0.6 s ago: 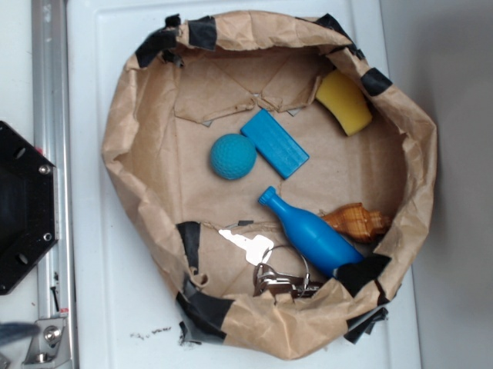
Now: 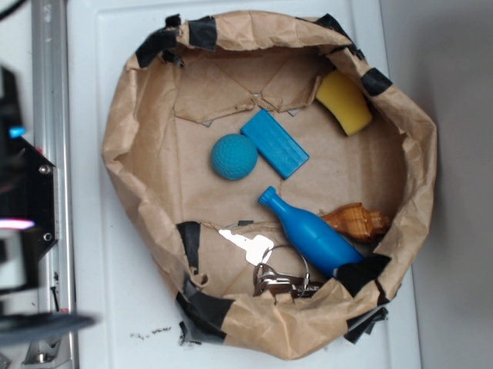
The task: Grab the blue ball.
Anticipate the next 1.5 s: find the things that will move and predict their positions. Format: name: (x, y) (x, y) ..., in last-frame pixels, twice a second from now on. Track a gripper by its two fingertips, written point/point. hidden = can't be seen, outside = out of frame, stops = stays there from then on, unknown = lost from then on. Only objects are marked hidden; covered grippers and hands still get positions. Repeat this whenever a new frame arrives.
robot's right gripper: (29, 119)/(32, 236) (193, 110)/(195, 196) (227, 139)/(220, 204) (239, 161)/(233, 202)

